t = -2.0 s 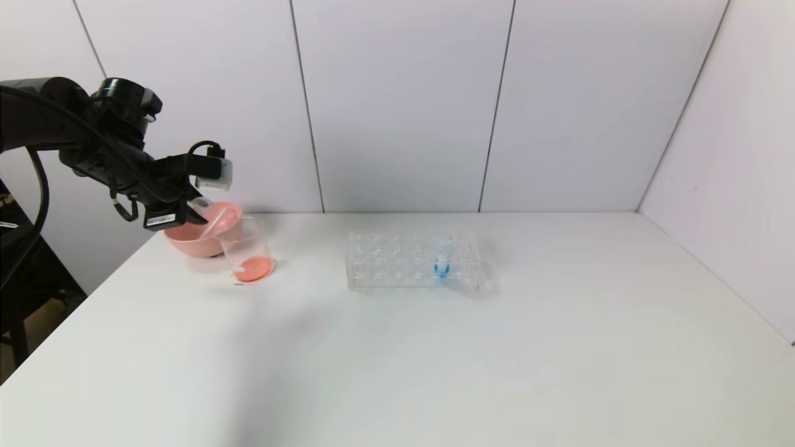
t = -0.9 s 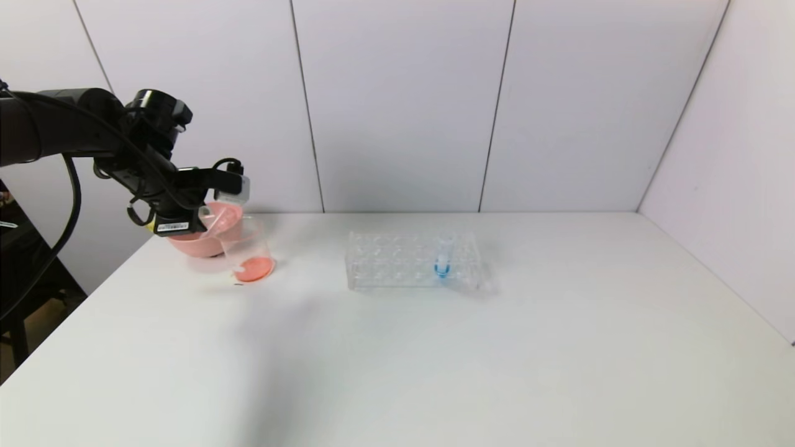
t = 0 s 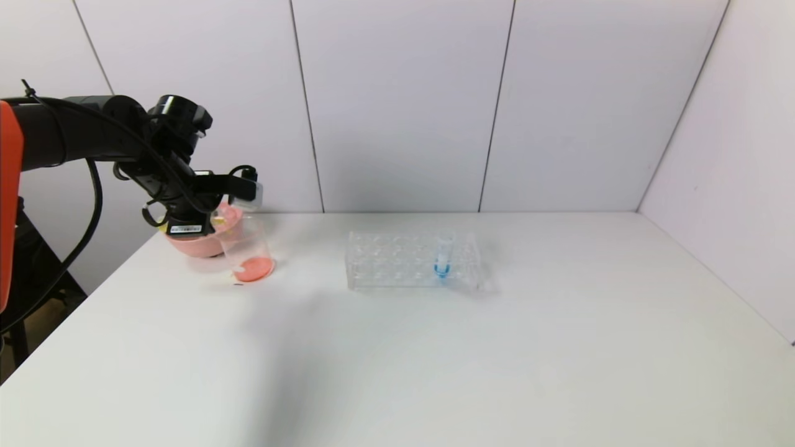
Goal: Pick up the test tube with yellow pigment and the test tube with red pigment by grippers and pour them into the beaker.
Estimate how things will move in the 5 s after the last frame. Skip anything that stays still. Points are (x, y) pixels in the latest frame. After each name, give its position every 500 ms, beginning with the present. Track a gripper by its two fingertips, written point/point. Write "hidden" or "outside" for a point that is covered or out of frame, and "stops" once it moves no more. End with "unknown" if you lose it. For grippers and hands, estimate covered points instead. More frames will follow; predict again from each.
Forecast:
test tube with yellow pigment: (194, 222) (195, 222) (196, 222) (197, 221) (196, 220) (193, 219) (190, 218) (189, 217) (186, 216) (189, 211) (188, 187)
robot's left gripper: (212, 216)/(211, 227) (212, 215)/(211, 226) (212, 215)/(211, 226) (216, 214)/(215, 226) (215, 213)/(214, 225) (213, 214)/(212, 225) (207, 213)/(205, 224) (208, 212)/(205, 224) (203, 213)/(201, 225) (202, 206)/(201, 218) (214, 179)/(222, 188)

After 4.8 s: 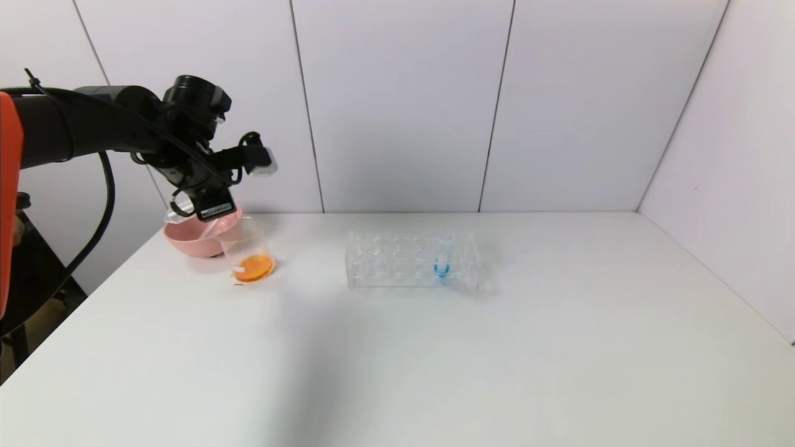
test tube with yellow pigment: (195, 204) (176, 163) (172, 155) (175, 163) (185, 189) (188, 207) (192, 217) (196, 220) stops
robot's left gripper: (218, 195)/(222, 206) (195, 146)/(206, 153) (176, 119)/(190, 121) (160, 146)/(173, 145) (174, 172)/(187, 172) (180, 178)/(193, 177) (165, 178)/(205, 175) (153, 148)/(209, 147) (90, 61)/(169, 66) (34, 50)/(116, 53) outside

